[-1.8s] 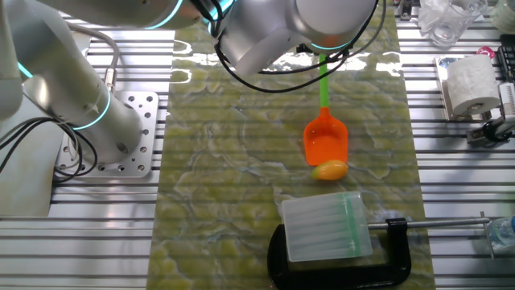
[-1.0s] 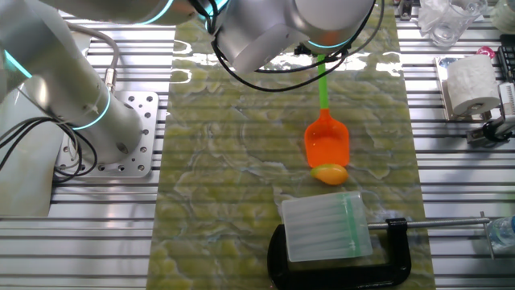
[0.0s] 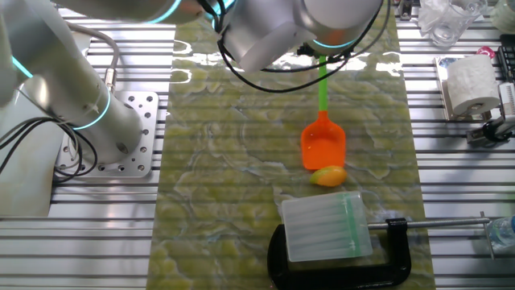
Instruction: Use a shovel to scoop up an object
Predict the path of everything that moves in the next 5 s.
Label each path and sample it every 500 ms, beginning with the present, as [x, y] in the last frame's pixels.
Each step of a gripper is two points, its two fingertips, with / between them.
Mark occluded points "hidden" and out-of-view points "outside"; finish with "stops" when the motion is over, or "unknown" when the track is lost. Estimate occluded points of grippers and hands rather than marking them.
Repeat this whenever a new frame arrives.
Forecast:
orange and green toy shovel: [323, 106] [322, 105] [321, 104] [322, 106] [325, 111] [327, 115] [328, 120] [329, 122] [329, 124] [331, 121] [333, 114]
yellow toy mango: [329, 176] [329, 176] [330, 176] [330, 178] [329, 183] [331, 187] [329, 188] [328, 184] [325, 178] [330, 174] [341, 165]
gripper: [318, 53]/[324, 53] [319, 54]/[325, 54] [320, 55]/[326, 55] [319, 54]/[325, 54] [321, 60]/[327, 60] [320, 63]/[326, 62] [321, 68]/[327, 67] [321, 71]/[327, 71] [322, 73]/[328, 73] [325, 69]/[331, 69] [327, 68]/[333, 68]

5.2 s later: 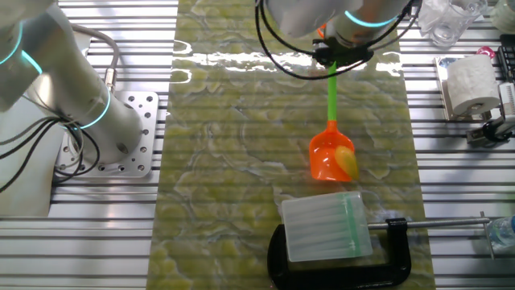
orange and green toy shovel: [332, 112] [325, 107] [318, 102] [311, 97] [301, 83] [292, 69] [285, 59] [282, 56] stops
yellow toy mango: [346, 162] [332, 154] [319, 146] [305, 138] [281, 120] [258, 98] [242, 80] [237, 72] [234, 70] [232, 69] [230, 68]
gripper: [328, 66]/[334, 67] [328, 66]/[334, 66] [327, 62]/[333, 64] [326, 60]/[332, 62] [325, 57]/[329, 60] [322, 52]/[325, 57] [320, 51]/[322, 55] stops

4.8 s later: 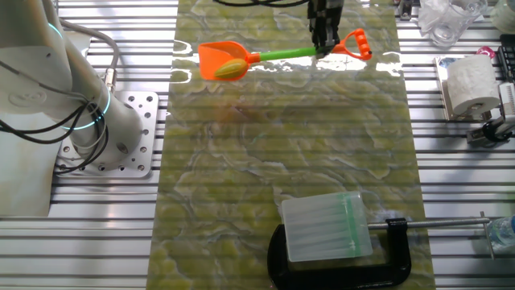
yellow toy mango: [231, 68] [230, 66] [229, 64] [226, 63] [226, 61] [227, 57] [227, 57] [227, 58] [227, 56] stops

